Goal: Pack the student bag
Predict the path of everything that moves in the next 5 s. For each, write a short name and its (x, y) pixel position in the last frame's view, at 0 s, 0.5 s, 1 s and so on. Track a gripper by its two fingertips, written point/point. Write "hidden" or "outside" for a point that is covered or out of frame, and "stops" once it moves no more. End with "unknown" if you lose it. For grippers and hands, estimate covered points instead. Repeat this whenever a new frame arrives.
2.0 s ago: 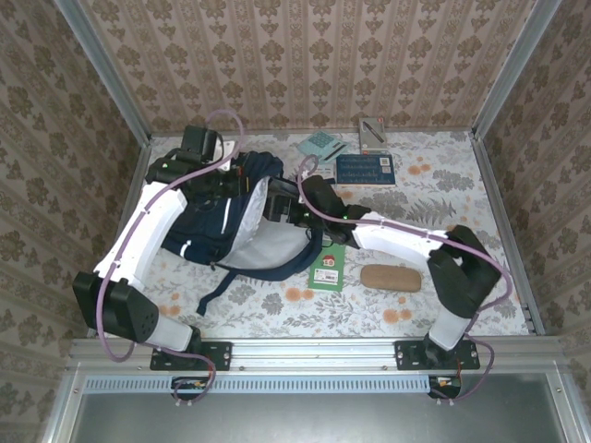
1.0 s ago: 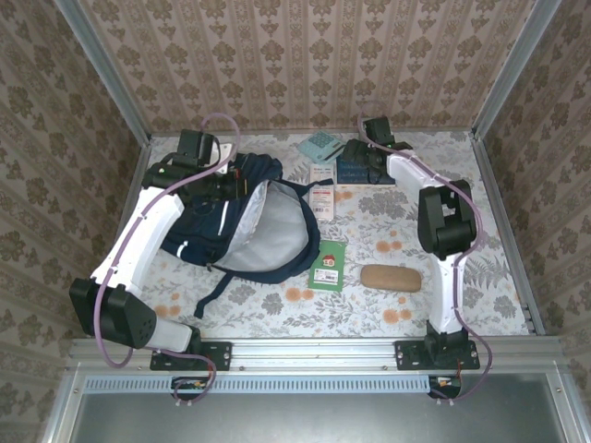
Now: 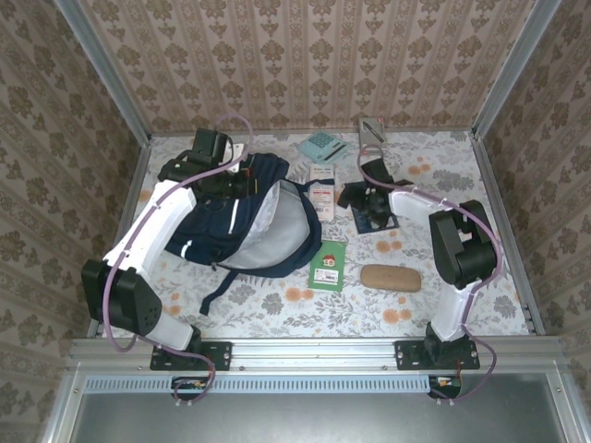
dark blue book: (372, 206) (370, 209) (370, 209) (370, 209) (369, 208) (365, 204) (365, 202) (367, 198) (366, 201) (363, 209) (334, 211)
robot's left gripper: (253, 188)/(253, 188) (275, 190)/(283, 190) (331, 197)/(338, 196) (346, 212)/(352, 212) (348, 214)/(349, 214) (339, 211)/(340, 211) (343, 217)/(345, 217) (334, 196)/(343, 197) (280, 213)/(293, 218) (276, 222)/(288, 228) (278, 216)/(279, 216)
robot's right gripper: (344, 204)/(371, 217) (346, 197)/(373, 209) (379, 192)/(395, 200) (378, 205)/(392, 212) (376, 205)/(389, 212) (370, 200)/(378, 208) (362, 202)/(363, 203) (367, 197)/(368, 198) (363, 207)/(365, 208) (362, 211)/(364, 212) (350, 211)/(351, 212)

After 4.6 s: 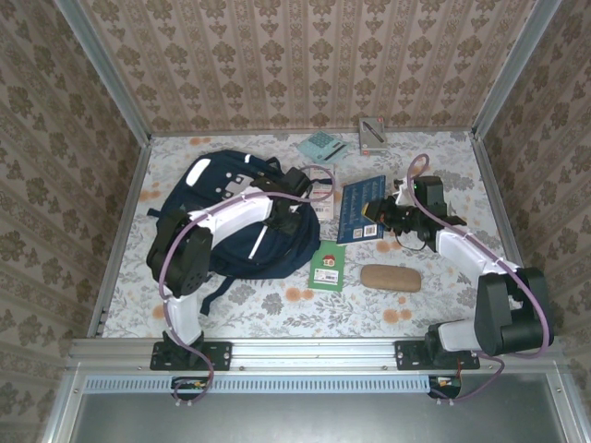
navy backpack: (240, 215) (242, 216) (243, 217) (243, 216) (242, 216) (242, 215) (242, 215) (239, 215) (232, 214) (225, 214) (224, 214)
dark blue book: (362, 210) (327, 211) (292, 212) hidden hidden hidden hidden hidden hidden hidden hidden
small green book: (327, 266) (327, 266) (327, 266) (327, 266) (327, 266) (327, 266) (327, 266) (327, 265) (326, 265) (326, 264) (338, 250)
robot's left gripper: (280, 225)/(285, 227) (273, 207)/(273, 207) (253, 189)/(253, 189) (250, 183)/(250, 183) (248, 180)/(248, 180) (248, 180)/(248, 180) (248, 180)/(248, 180) (244, 185)/(244, 185) (241, 197)/(252, 196) (249, 200)/(264, 200) (274, 216)/(289, 216)
robot's right gripper: (362, 212)/(363, 213) (343, 211)/(344, 212) (295, 216)/(296, 217) (259, 203)/(260, 204) (237, 186)/(246, 195) (252, 206)/(257, 209) (250, 200)/(256, 204) (275, 210)/(288, 213) (315, 250)/(325, 249) (310, 258)/(320, 256) (332, 224)/(343, 225)

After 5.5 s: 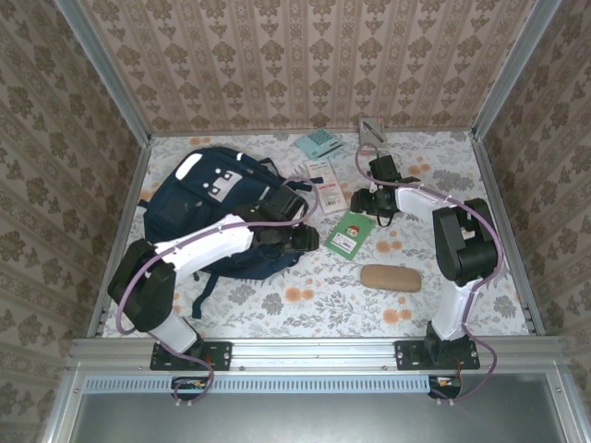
robot's left gripper: (300, 245)/(314, 244) (305, 250)/(318, 248) (312, 255)/(324, 253) (324, 256)/(333, 254) (320, 238)/(329, 237) (321, 246)/(330, 245) (324, 245)/(327, 245) (318, 245)/(321, 244) (315, 245)/(318, 245) (314, 247)/(317, 246) (320, 245)/(325, 245)
robot's right gripper: (355, 206)/(372, 209) (359, 226)/(374, 229) (362, 241)/(378, 245) (362, 239)/(378, 243) (364, 238)/(381, 243) (361, 229)/(377, 232) (357, 233)/(371, 236) (356, 229)/(364, 233) (353, 228)/(360, 232) (350, 222)/(358, 226) (355, 231)/(369, 235)

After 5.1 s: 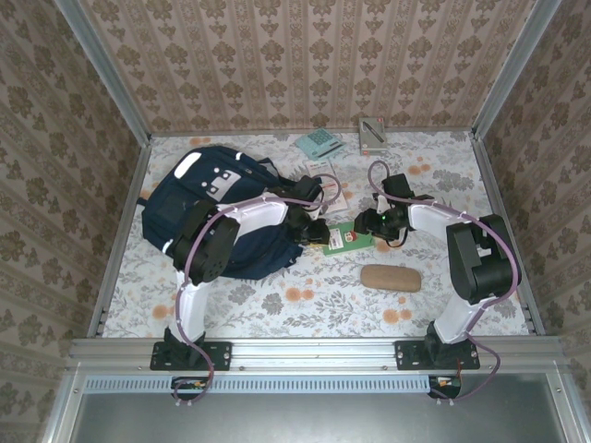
small green book: (347, 237) (349, 238) (344, 237) (339, 237) (339, 235) (344, 234) (347, 235) (349, 226) (352, 216) (350, 215) (345, 212)
robot's left gripper: (321, 245)/(326, 245) (322, 244)/(327, 244) (318, 245)/(322, 245) (316, 246)/(320, 245) (313, 246)/(318, 246) (321, 246)/(326, 246) (321, 246)/(326, 246) (318, 231)/(329, 232) (272, 207)/(289, 212) (253, 226)/(268, 234) (253, 221)/(253, 221)
robot's right gripper: (356, 230)/(371, 234) (355, 227)/(371, 231) (353, 231)/(364, 235) (352, 228)/(361, 233) (348, 216)/(355, 221) (341, 227)/(349, 231) (348, 231)/(354, 234) (356, 225)/(359, 227) (359, 215)/(362, 217) (358, 214)/(361, 216) (354, 212)/(356, 214)

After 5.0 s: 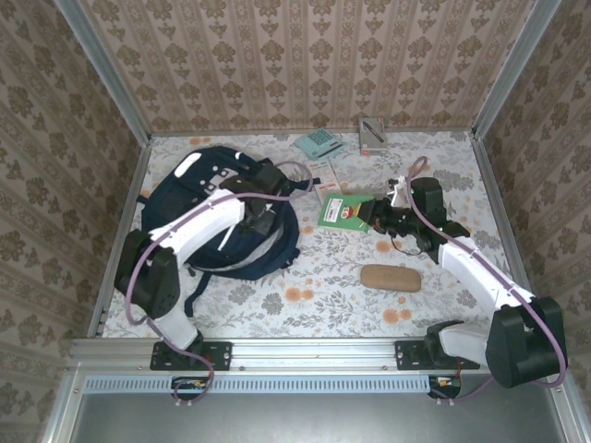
navy backpack: (221, 213) (230, 215) (236, 215) stops
small green book: (345, 212) (297, 205) hidden hidden hidden hidden hidden hidden hidden hidden hidden
grey pen box: (372, 136) (372, 136) (372, 136) (372, 136) (372, 136) (372, 136) (372, 136) (372, 136) (372, 136) (373, 138) (375, 158)
robot's left gripper: (253, 221)/(253, 222) (237, 189)/(237, 189) (235, 186)/(235, 186) (237, 183)/(237, 183) (237, 183)/(237, 183) (237, 181)/(237, 181) (236, 184)/(236, 184) (237, 184)/(238, 184) stops
robot's right gripper: (354, 212)/(356, 214) (307, 203)/(309, 205) (263, 190)/(265, 192) (241, 181)/(247, 187) (248, 191)/(249, 191) (241, 193)/(253, 202) (273, 191)/(287, 197) (337, 167)/(348, 176) (366, 139)/(371, 143) (367, 131)/(372, 136) (371, 152)/(376, 158)

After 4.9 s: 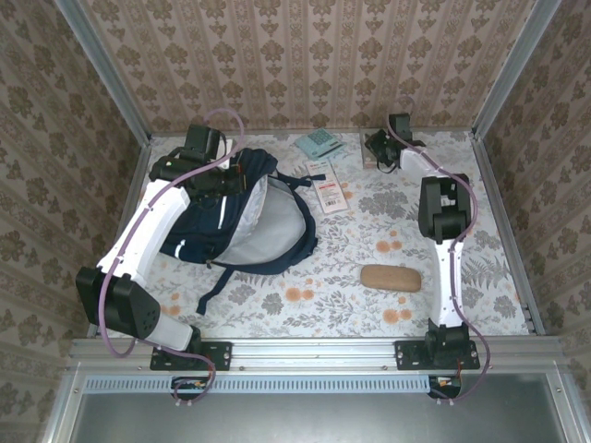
grey pen box: (375, 149) (373, 194) (373, 196) (371, 195) (370, 195) (370, 194) (371, 195) (340, 191) (307, 190) (281, 197) (266, 201)
robot's right gripper: (370, 145)/(375, 150) (364, 186)/(373, 194) (365, 197)/(395, 203) (362, 210)/(393, 209) (363, 210)/(394, 209) (364, 209)/(394, 204) (365, 214)/(390, 209) (349, 208)/(375, 201) (296, 222)/(321, 211) (276, 234)/(297, 220) (272, 238)/(290, 220)

